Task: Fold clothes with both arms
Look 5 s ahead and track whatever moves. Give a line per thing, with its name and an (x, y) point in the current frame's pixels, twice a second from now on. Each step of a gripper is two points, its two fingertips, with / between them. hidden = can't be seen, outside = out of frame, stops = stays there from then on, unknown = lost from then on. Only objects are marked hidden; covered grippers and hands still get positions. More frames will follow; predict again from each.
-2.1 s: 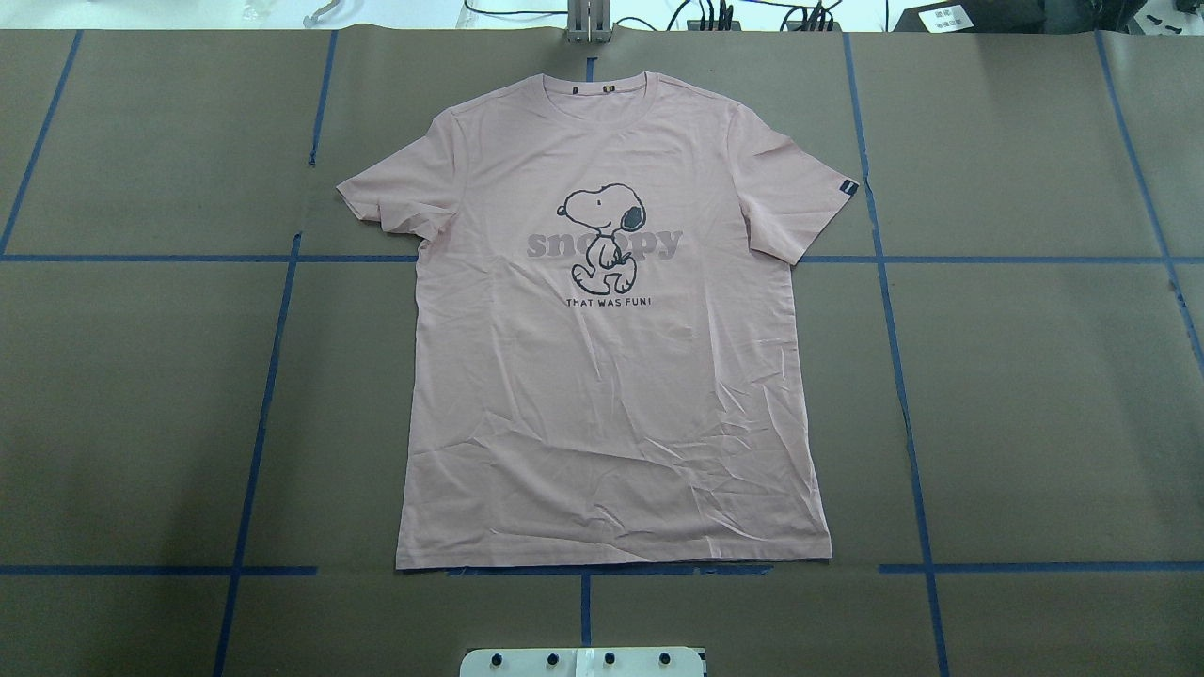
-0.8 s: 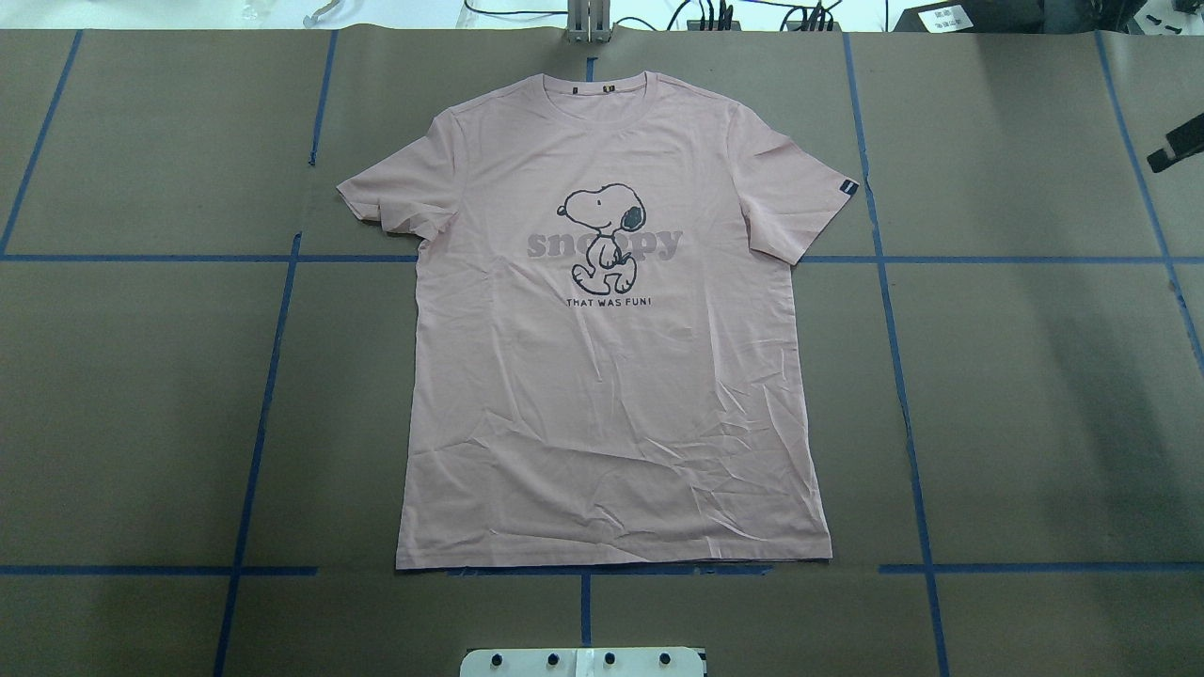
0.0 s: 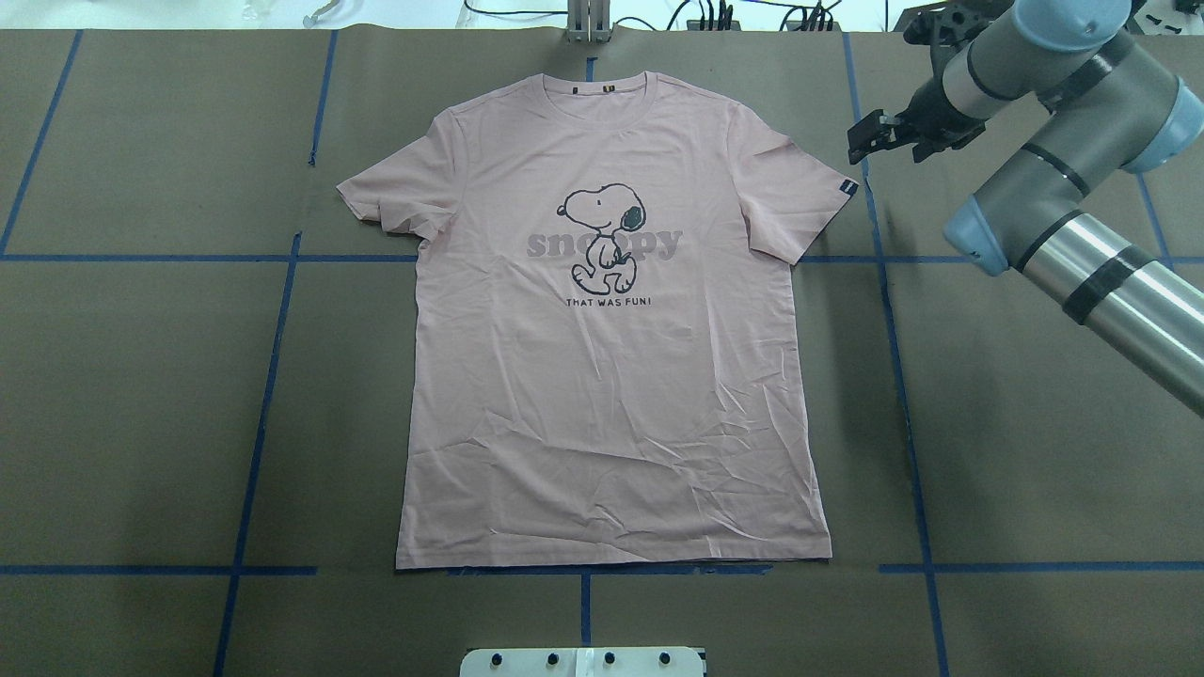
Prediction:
robot's left gripper: outside outside outside outside outside outside outside outside outside outside (42, 116)/(115, 120)
robot's right gripper: (854, 158)/(914, 156) (829, 176)/(885, 173) (826, 182)/(876, 179) (829, 191)/(864, 188) (834, 191)/(854, 190) (830, 182)/(836, 182) (802, 162)/(803, 162) (722, 167)/(723, 167) (681, 170)/(687, 169) (651, 170)/(705, 166) (658, 172)/(723, 174)

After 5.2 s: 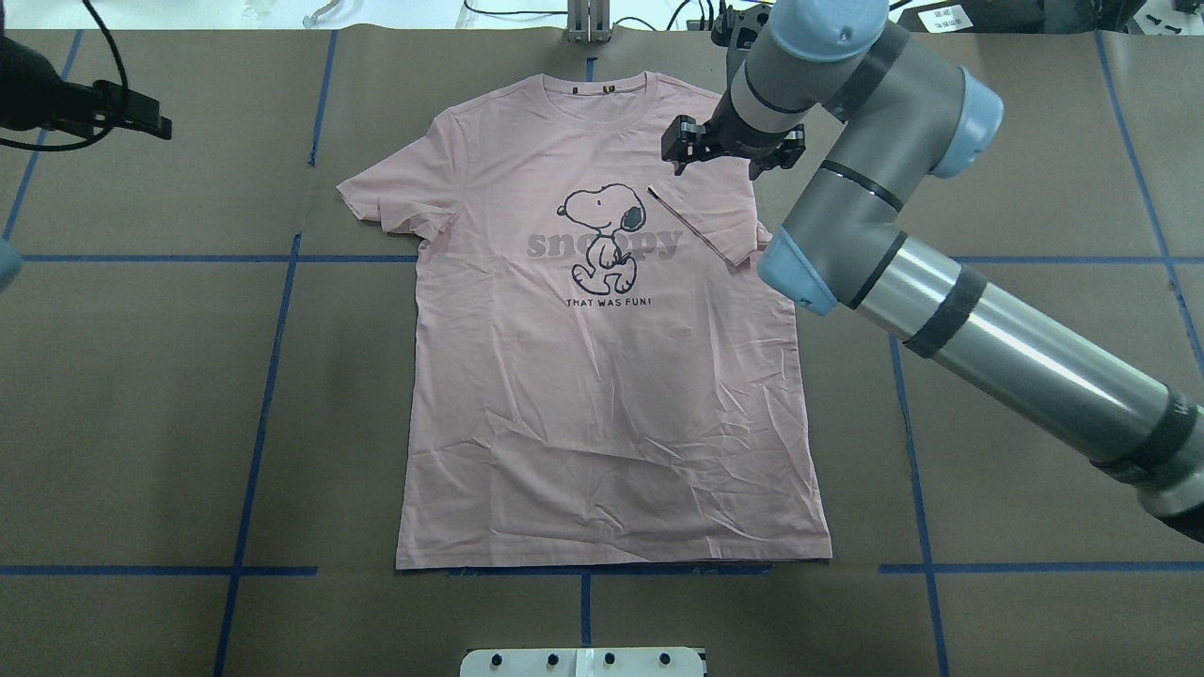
robot's left gripper: (95, 130)/(168, 131) (244, 156)/(312, 151) (305, 183)/(363, 179) (323, 198)/(373, 195) (327, 191)/(369, 189) (349, 186)/(350, 186) (377, 147)/(377, 147) (472, 161)/(473, 161) (562, 178)/(563, 177) (554, 173)/(585, 156) (491, 227)/(555, 198)
robot's right gripper: (680, 171)/(748, 174) (777, 168)/(849, 171) (802, 167)/(872, 168) (802, 167)/(873, 168) (803, 168)/(874, 169) (804, 168)/(875, 170) (806, 170)/(877, 171) (809, 172)/(880, 174) (812, 175)/(883, 177) (812, 177)/(882, 179) (821, 186)/(891, 191)

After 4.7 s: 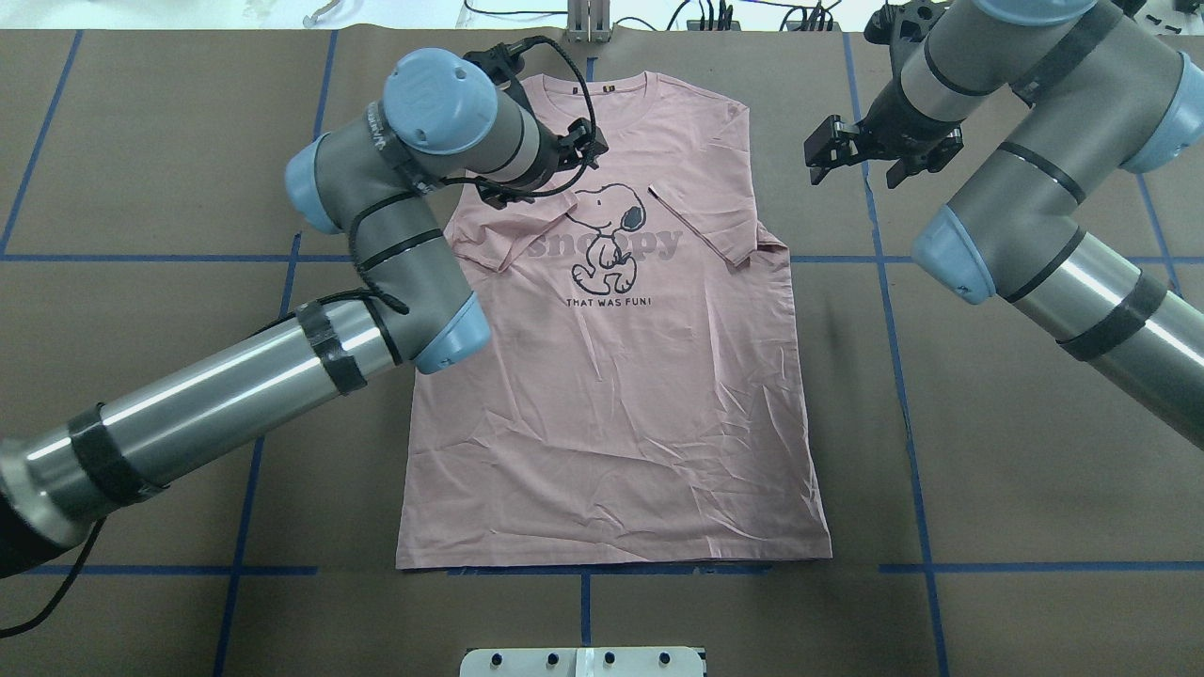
robot's left gripper: (536, 192)/(588, 165) (439, 259)/(509, 236) (368, 309)/(442, 295) (359, 315)/(434, 302) (362, 318)/(437, 305) (365, 317)/(439, 304) (366, 317)/(440, 304) (366, 317)/(440, 305) (366, 318)/(440, 306) (373, 399)/(444, 376) (391, 544)/(461, 508)
robot's right gripper: (815, 179)/(885, 182) (835, 217)/(905, 224) (801, 356)/(873, 367) (789, 471)/(863, 482) (786, 512)/(859, 521) (786, 522)/(858, 531) (788, 528)/(851, 536) (803, 532)/(829, 535) (812, 536)/(814, 536) (797, 519)/(799, 519) (788, 502)/(790, 502)

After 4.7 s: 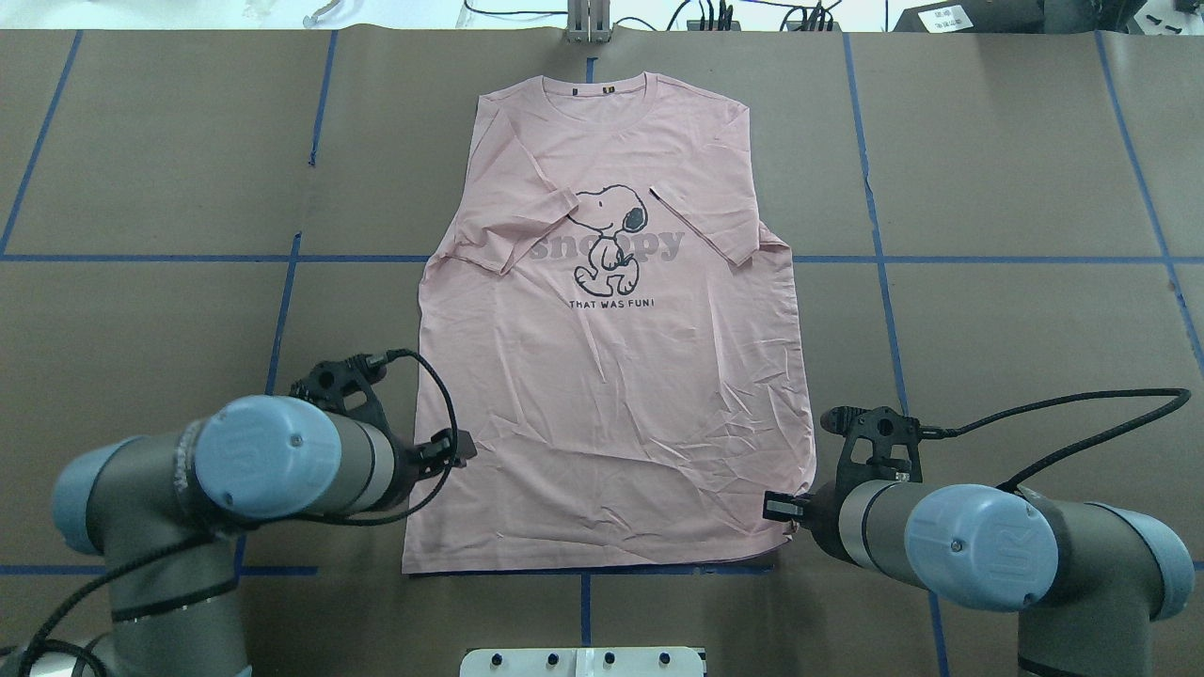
pink Snoopy T-shirt: (611, 335) (611, 335) (611, 335) (611, 335) (610, 336) (608, 338) (608, 348) (609, 399) (604, 410) (597, 371) (591, 322)
robot's left gripper: (389, 482)/(459, 451) (388, 559)/(459, 521) (382, 569)/(452, 533) (381, 572)/(449, 537) (386, 570)/(444, 541) (417, 556)/(420, 554) (414, 555)/(415, 554) (395, 608)/(397, 607) (386, 637)/(388, 636) (368, 449)/(370, 448) (371, 304)/(373, 303)
robot's right gripper: (790, 507)/(792, 507) (786, 501)/(788, 501) (785, 501)/(787, 502) (784, 501)/(786, 502) (783, 500)/(785, 501) (779, 500)/(781, 500) (789, 505)/(791, 506) (846, 574)/(848, 574) (839, 589)/(841, 589) (782, 385)/(784, 385) (767, 246)/(769, 246)

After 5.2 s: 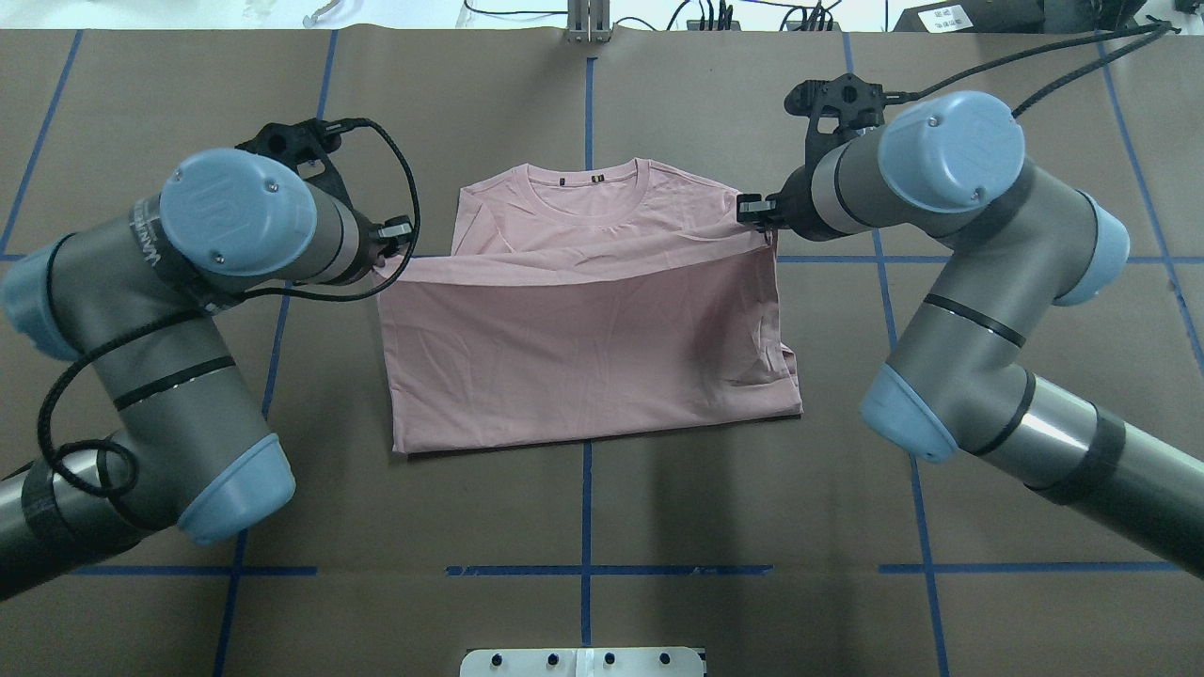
pink Snoopy T-shirt: (591, 312) (591, 295) (593, 291) (595, 290) (595, 290) (595, 290) (595, 290) (595, 290) (595, 290) (597, 291) (626, 317)
robot's left gripper: (376, 262)/(377, 261) (384, 204)/(386, 204) (393, 207)/(394, 207) (411, 197)/(415, 196) (400, 199)/(434, 184) (392, 191)/(456, 162) (405, 200)/(469, 167) (413, 211)/(477, 179) stops
robot's right gripper: (761, 225)/(763, 225) (761, 186)/(763, 186) (763, 167)/(765, 167) (752, 166)/(754, 166) (735, 177)/(766, 177) (762, 237)/(829, 243) (768, 315)/(835, 323) (749, 359)/(815, 363) (752, 366)/(810, 369) (776, 371)/(780, 371) (805, 395)/(806, 395)

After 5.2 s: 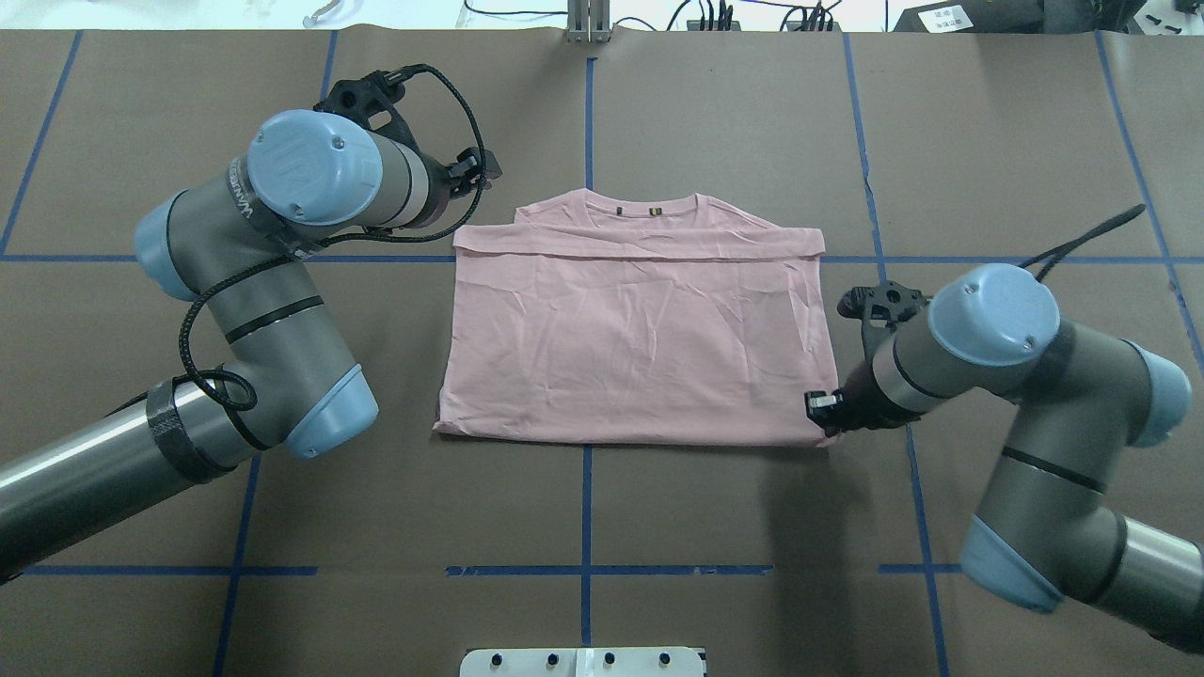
pink Snoopy T-shirt: (636, 325) (680, 383) (724, 440) (734, 453) (734, 453) (734, 453) (734, 453) (734, 453) (729, 450) (702, 432) (646, 395)
robot's left gripper: (421, 215)/(484, 182) (431, 226)/(495, 194) (451, 261)/(517, 230) (464, 404)/(527, 366) (471, 470)/(532, 428) (473, 466)/(531, 426) (482, 461)/(528, 429) (505, 448)/(509, 445) (503, 422)/(504, 422) (472, 350)/(473, 350) (453, 221)/(454, 221)
robot's right gripper: (831, 432)/(833, 432) (891, 608)/(895, 607) (862, 670)/(903, 667) (836, 523)/(915, 534) (850, 450)/(928, 468) (854, 441)/(931, 461) (857, 437)/(934, 457) (858, 436)/(935, 456) (860, 436)/(938, 456) (858, 432)/(936, 453) (861, 424)/(938, 445)

